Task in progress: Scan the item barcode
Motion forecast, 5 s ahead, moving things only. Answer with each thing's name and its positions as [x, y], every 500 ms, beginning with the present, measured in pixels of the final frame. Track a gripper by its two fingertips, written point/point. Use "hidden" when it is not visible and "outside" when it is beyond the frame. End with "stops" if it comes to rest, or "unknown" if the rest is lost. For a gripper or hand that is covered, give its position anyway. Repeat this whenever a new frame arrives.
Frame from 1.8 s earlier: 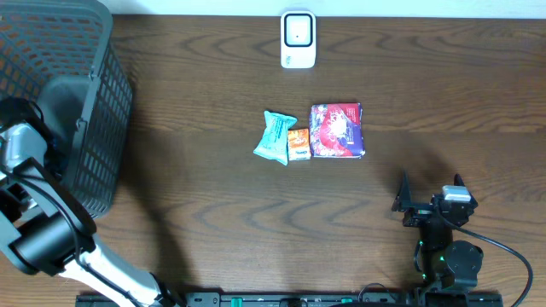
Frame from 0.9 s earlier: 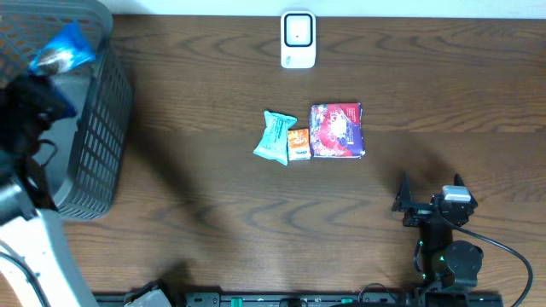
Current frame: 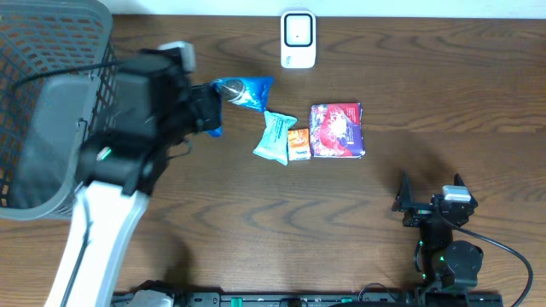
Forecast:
blue Oreo packet: [230, 97] [236, 105] [241, 111] [246, 118] [247, 121] [245, 134] [244, 142] [244, 142] [246, 135] [248, 130] [249, 128]
robot's left gripper: [214, 90]/[216, 90] [224, 101]/[225, 100] [239, 123]/[255, 113] [212, 97]/[239, 95] [230, 117]/[243, 118] [238, 143]/[244, 143] [234, 108]/[261, 111] [233, 127]/[257, 131] [246, 125]/[250, 126] [248, 118]/[261, 114] [220, 84]/[251, 78]

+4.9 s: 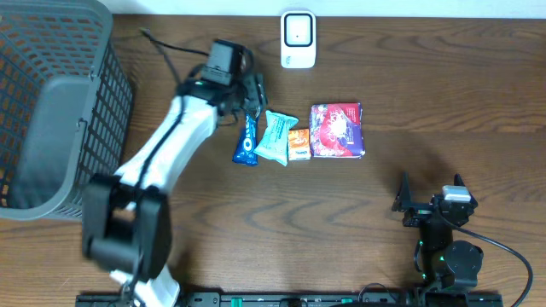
robot's left gripper: [233, 93]/[261, 87] [146, 94]/[183, 84] [117, 115]/[167, 99] [119, 128]/[168, 112] stops
robot's right gripper: [406, 172]/[453, 175] [406, 172]/[453, 175] [406, 172]/[453, 175] [406, 172]/[453, 175] [364, 191]/[392, 175] [363, 195]/[380, 180] [387, 165]/[417, 157] [373, 133]/[406, 140] [368, 132]/[401, 142] [357, 119]/[383, 128] [347, 101]/[375, 107]

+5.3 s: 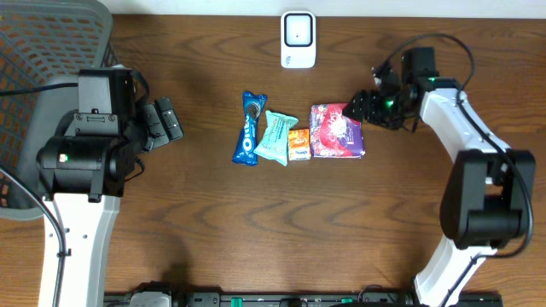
purple and red package: [337, 130] [340, 133] [409, 109] [388, 109] [367, 123] [358, 133] [358, 133] [365, 132] [375, 131] [382, 131] [384, 130]
robot's right gripper: [344, 112]/[366, 119] [351, 131]/[351, 131] [427, 99]/[427, 99] [410, 119]/[414, 118] [339, 110]/[378, 106] [383, 105]/[424, 105] [364, 127]/[392, 130] [366, 121]/[383, 126] [389, 123]/[403, 128] [423, 101]/[442, 106] [394, 138]/[411, 147]

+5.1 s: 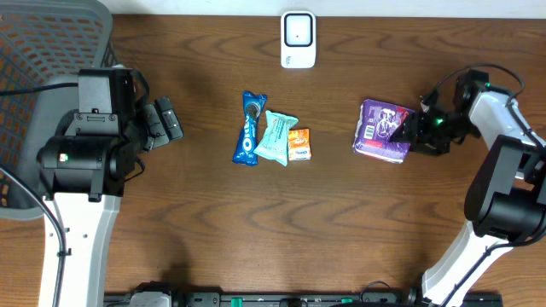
purple and red package: [384, 130] [385, 127] [387, 125] [383, 125] [401, 114] [402, 118] [401, 120] [401, 120] [404, 120] [410, 119] [410, 119]
robot's right gripper: [392, 139]/[407, 147] [412, 124]/[414, 125] [408, 115]/[423, 121] [394, 133]/[397, 135] [416, 119]/[416, 119] [414, 119]/[431, 122] [405, 95]/[420, 98] [358, 120]/[358, 120] [381, 133]/[381, 133] [366, 119]/[381, 120] [316, 123]/[330, 124]

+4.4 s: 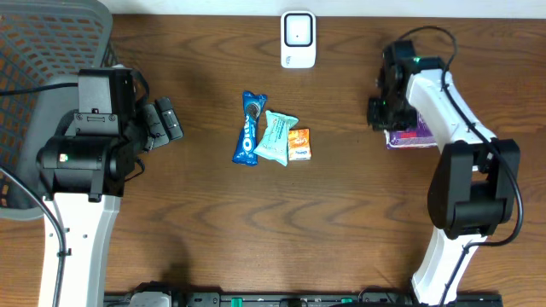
small orange pack: [299, 144] [299, 144] [299, 144] [303, 147] [340, 142] [362, 126] [361, 125] [361, 125] [361, 125] hidden [361, 125]
teal wipes packet: [275, 137] [275, 137] [275, 137] [275, 137] [275, 137] [275, 137] [275, 137] [275, 137] [275, 137] [277, 137] [308, 124]
robot's right gripper: [373, 125]/[384, 126] [321, 120]/[337, 121] [297, 139]/[307, 140] [314, 144]/[314, 144] [349, 137]/[349, 137] [370, 121]/[370, 121] [363, 115]/[378, 119] [340, 80]/[373, 88] [278, 115]/[305, 119] [275, 138]/[288, 140] [308, 130]/[308, 130]

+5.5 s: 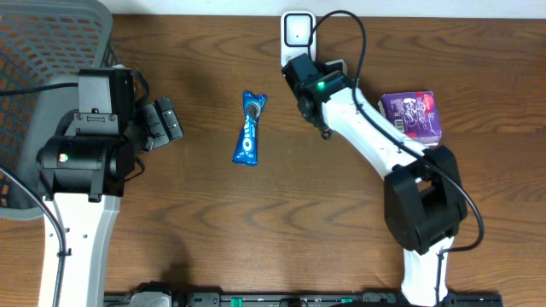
teal wipes packet: hidden [318, 122] [305, 142] [302, 140] hidden [310, 125] [301, 125] [313, 132] [313, 132] [322, 124] [334, 119]
robot's right gripper: [346, 108]/[347, 108] [313, 135]/[328, 128] [288, 126]/[313, 114] [285, 143]/[306, 130] [296, 142]/[308, 134] [306, 121]/[306, 121] [298, 119]/[299, 119] [325, 105]/[336, 109] [292, 128]/[299, 128] [310, 124]/[315, 124] [331, 117]/[333, 117]

